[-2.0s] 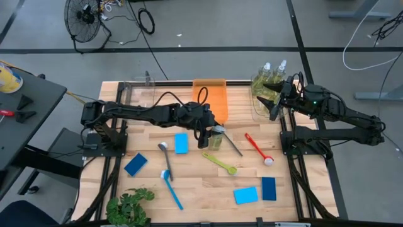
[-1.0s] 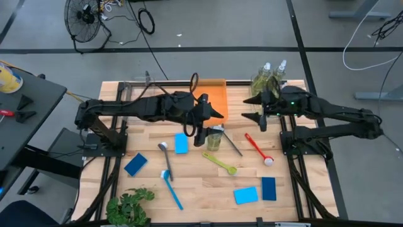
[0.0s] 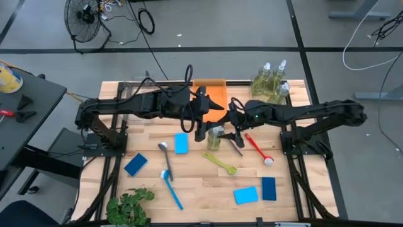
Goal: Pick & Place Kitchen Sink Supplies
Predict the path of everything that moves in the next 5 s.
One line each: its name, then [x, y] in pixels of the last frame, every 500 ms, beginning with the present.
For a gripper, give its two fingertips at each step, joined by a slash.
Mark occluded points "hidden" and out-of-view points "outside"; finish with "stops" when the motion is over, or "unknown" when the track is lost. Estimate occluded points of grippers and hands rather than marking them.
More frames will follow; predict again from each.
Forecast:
yellow-green soap bottle: [215, 139] [215, 139] [215, 139] [214, 137] [215, 125] [227, 119] [242, 106] [256, 95] [262, 94] [262, 97] [261, 99]
robot's right gripper: [218, 137]/[216, 124] [213, 136]/[212, 124] [213, 133]/[213, 128] [212, 131]/[212, 126] [214, 119]/[216, 114] [227, 109]/[229, 105] [244, 92]/[247, 89] [258, 83]/[262, 81] [265, 80]/[269, 78] [263, 86]/[267, 84] [262, 88]/[267, 87]

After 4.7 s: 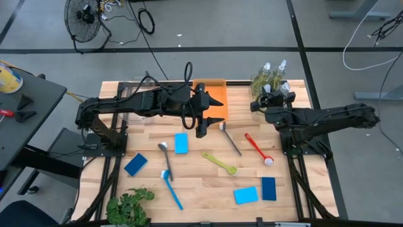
robot's left gripper: [222, 105]/[223, 119] [222, 105]/[223, 119] [222, 105]/[223, 119] [222, 105]/[223, 119] [222, 105]/[223, 119] [223, 111]/[223, 126] [223, 113]/[223, 127] [223, 118]/[222, 132] [218, 129]/[215, 143] [209, 129]/[207, 142] [207, 129]/[206, 141]
robot's right gripper: [263, 86]/[267, 85] [262, 89]/[266, 88] [258, 90]/[265, 88] [256, 90]/[266, 86] [261, 81]/[274, 76] [264, 88]/[276, 82] [258, 105]/[266, 95] [265, 136]/[259, 123] [248, 151]/[245, 139] [243, 147]/[243, 136] [238, 144]/[241, 134]

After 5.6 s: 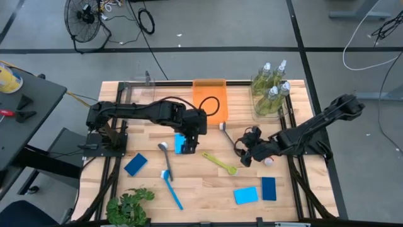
gray dish brush: [230, 139] [230, 139] [230, 139] [229, 140] [225, 141] [214, 136] [208, 108] [213, 90] [211, 95] [209, 99] [207, 103]
robot's left gripper: [198, 132]/[197, 144] [199, 127]/[198, 139] [198, 128]/[198, 139] [198, 128]/[198, 140] [201, 120]/[201, 133] [188, 102]/[189, 116] [182, 95]/[184, 109] stops
robot's right gripper: [235, 149]/[238, 140] [234, 150]/[239, 142] [232, 149]/[237, 142] [234, 147]/[235, 145] [233, 147]/[233, 146] [219, 146]/[220, 145] [212, 113]/[213, 113] [217, 98]/[218, 98] [215, 101]/[215, 101] [211, 108]/[213, 107] [207, 111]/[211, 107]

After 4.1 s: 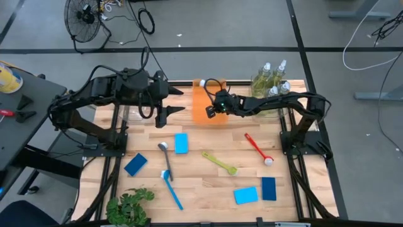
gray dish brush: [210, 96] [209, 100] [207, 103] stops
lime green dish brush: [220, 163] [220, 163] [220, 163] [220, 163] [220, 163] [220, 163] [220, 163] [221, 164] [217, 158] [209, 147] [205, 125]
robot's right gripper: [213, 103]/[214, 103] [211, 108]/[214, 106] [207, 113]/[211, 108] [219, 138]/[221, 132] [223, 159]/[224, 152] [223, 170]/[224, 162] [223, 171]/[225, 162] [224, 167]/[225, 164] [223, 167]/[223, 166] [210, 156]/[211, 155] [205, 129]/[205, 128]

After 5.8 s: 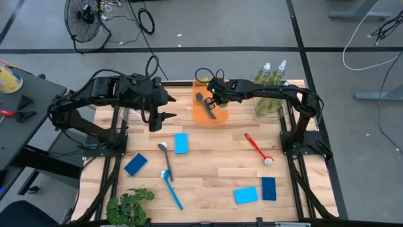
lime green dish brush: [215, 94] [216, 92] [210, 104] stops
robot's left gripper: [175, 101]/[175, 115] [169, 92]/[170, 104] [165, 90]/[166, 102] [152, 90]/[153, 102] [145, 96]/[147, 108] [134, 96]/[136, 107] stops
robot's right gripper: [216, 98]/[217, 98] [218, 95]/[219, 95] [216, 96]/[221, 94] [216, 97]/[222, 93] [218, 100]/[223, 95] [233, 112]/[238, 106] [245, 131]/[249, 124] [254, 148]/[259, 141] [259, 162]/[264, 155] [261, 160]/[267, 152] [257, 161]/[265, 153]

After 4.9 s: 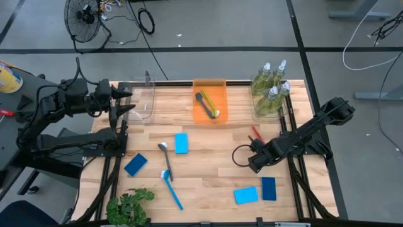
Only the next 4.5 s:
red dish brush: [264, 144] [264, 143] [264, 143] [264, 143] [264, 143] [261, 146] [243, 136] [226, 126] [210, 114] [208, 87]
robot's right gripper: [256, 161]/[264, 153] [255, 161]/[263, 153] [262, 150]/[270, 142] [266, 153]/[273, 146] [268, 151]/[271, 149] [265, 154]/[265, 153] [244, 151]/[244, 150] [226, 143]/[226, 142] [211, 127]/[211, 126] [203, 102]/[203, 101]

